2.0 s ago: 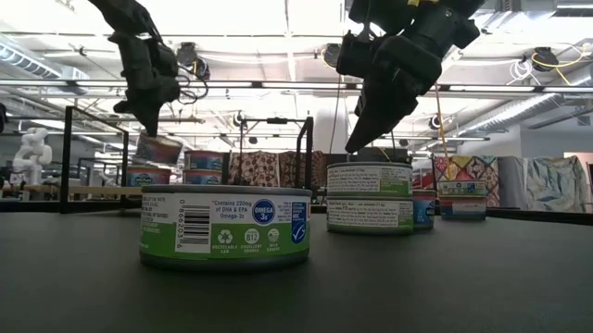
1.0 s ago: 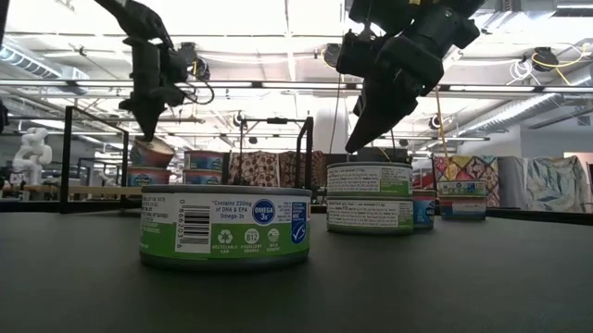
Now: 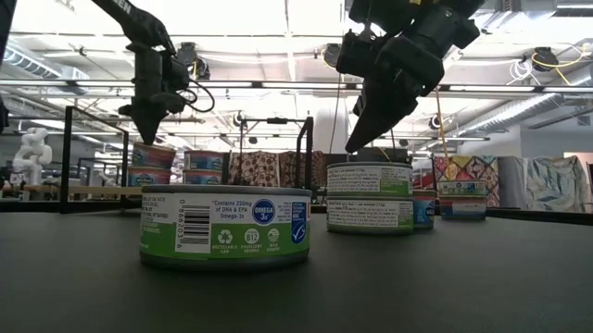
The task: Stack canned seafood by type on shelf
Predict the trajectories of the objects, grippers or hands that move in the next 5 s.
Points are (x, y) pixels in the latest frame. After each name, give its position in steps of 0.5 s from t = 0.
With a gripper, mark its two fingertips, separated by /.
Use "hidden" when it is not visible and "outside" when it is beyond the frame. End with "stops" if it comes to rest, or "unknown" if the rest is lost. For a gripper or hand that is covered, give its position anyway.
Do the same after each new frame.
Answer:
left gripper: (146, 144)/(150, 146) (145, 142)/(151, 144) (170, 107)/(174, 110) (177, 86)/(193, 73) (185, 66)/(212, 35) (153, 60)/(187, 31) (93, 41)/(139, 18) outside (257, 56)/(292, 18) (208, 52)/(229, 18) (174, 50)/(186, 17)
right gripper: (347, 151)/(352, 153) (347, 151)/(352, 153) (347, 151)/(352, 153) (351, 148)/(378, 142) (356, 144)/(404, 131) (353, 132)/(403, 127) (346, 124)/(396, 124) (337, 111)/(388, 118) (342, 111)/(392, 117) (339, 110)/(395, 115) (348, 107)/(406, 120)

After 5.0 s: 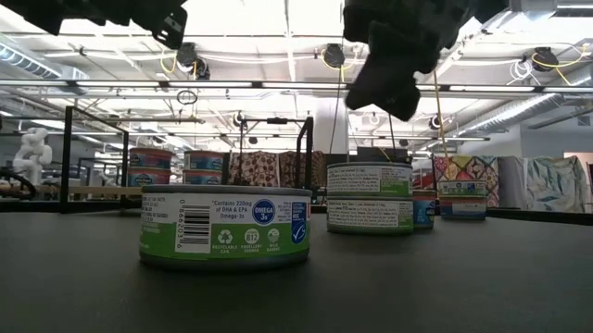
red and blue salmon can: (405, 209) (405, 209) (405, 209) (405, 209) (405, 209) (363, 208) (339, 207) (334, 207) (319, 208) (303, 208) hidden
left gripper: (174, 50)/(186, 17) (174, 59)/(193, 11) (172, 66)/(189, 20) (169, 71)/(187, 25) (168, 79)/(187, 38) (165, 96)/(210, 75) (165, 125)/(222, 125) (168, 135)/(222, 142) (171, 144)/(223, 154) (175, 153)/(223, 166) (173, 154)/(228, 158)
right gripper: (348, 107)/(406, 120) (378, 91)/(422, 74) (391, 101)/(434, 75) (419, 160)/(428, 160) (457, 192)/(462, 191) (401, 192)/(430, 187) (342, 181)/(397, 185) (321, 163)/(372, 192) (321, 153)/(358, 193) (320, 143)/(344, 195) (312, 169)/(344, 190)

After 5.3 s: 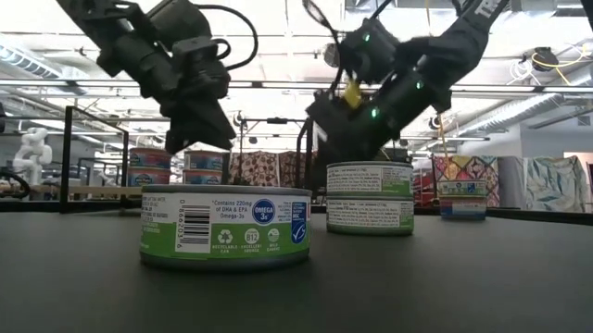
left gripper: (171, 154)/(231, 150) (171, 162)/(237, 162) (171, 170)/(242, 175) (170, 179)/(248, 187) (173, 182)/(249, 189) (175, 182)/(244, 189) (180, 176)/(246, 182) (193, 163)/(256, 164) (190, 168)/(253, 174) (188, 173)/(251, 184) (186, 177)/(248, 192)
right gripper: (306, 190)/(347, 187) (309, 161)/(358, 161) (313, 132)/(370, 136) (316, 104)/(382, 110) (317, 105)/(383, 111) (317, 105)/(383, 111) (317, 106)/(383, 111) stops

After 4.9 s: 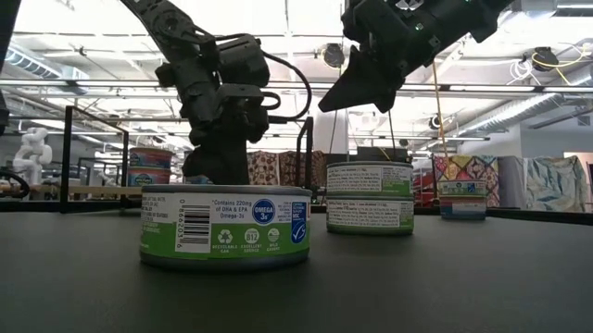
red and blue salmon can: hidden hidden hidden hidden (263, 166) (251, 146) (232, 151) (222, 171) (219, 177) stops
left gripper: (185, 177)/(248, 191) (186, 179)/(248, 192) (187, 181)/(248, 192) (188, 183)/(247, 189) (191, 166)/(244, 155) (179, 148)/(232, 137) (160, 139)/(216, 141) (148, 144)/(206, 159) (150, 141)/(209, 161) (166, 128)/(221, 147) (171, 135)/(219, 166)

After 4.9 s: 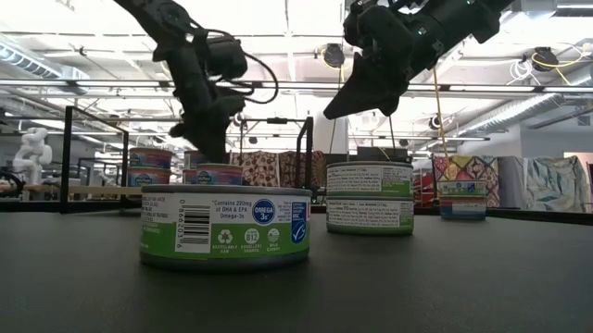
red and blue salmon can: (219, 177) (215, 177) (184, 176) (158, 175) (134, 174) (127, 174) (131, 174) stops
left gripper: (171, 135)/(221, 166) (168, 134)/(215, 166) (164, 153)/(183, 166) (149, 159)/(156, 164) (126, 158)/(133, 163) (132, 144)/(139, 147) (157, 121)/(164, 124) (172, 94)/(191, 84) (175, 64)/(213, 29) (184, 52)/(208, 8) (182, 56)/(207, 11)
right gripper: (325, 117)/(387, 117) (325, 117)/(387, 117) (325, 117)/(387, 117) (325, 117)/(388, 117) (325, 117)/(388, 117) (325, 117)/(389, 117) (326, 115)/(390, 117) (352, 90)/(406, 100) (405, 41)/(439, 65) outside outside

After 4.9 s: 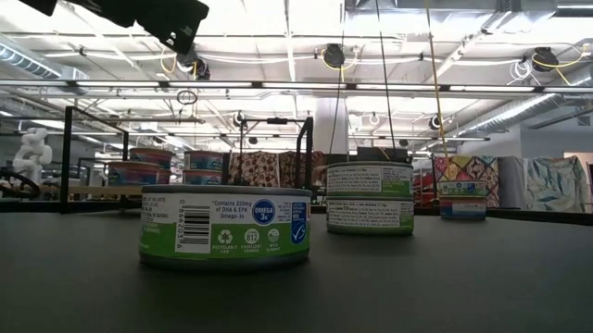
red and blue salmon can: hidden hidden hidden hidden hidden hidden hidden hidden hidden (567, 162) (526, 160)
green and white tuna can: hidden hidden hidden hidden hidden hidden hidden hidden hidden (576, 225) (549, 224)
left gripper: (183, 55)/(208, 10) (181, 60)/(204, 17) (181, 63)/(203, 21) stops
right gripper: outside outside outside outside outside outside outside outside outside (570, 129)/(591, 118) (519, 129)/(536, 123)

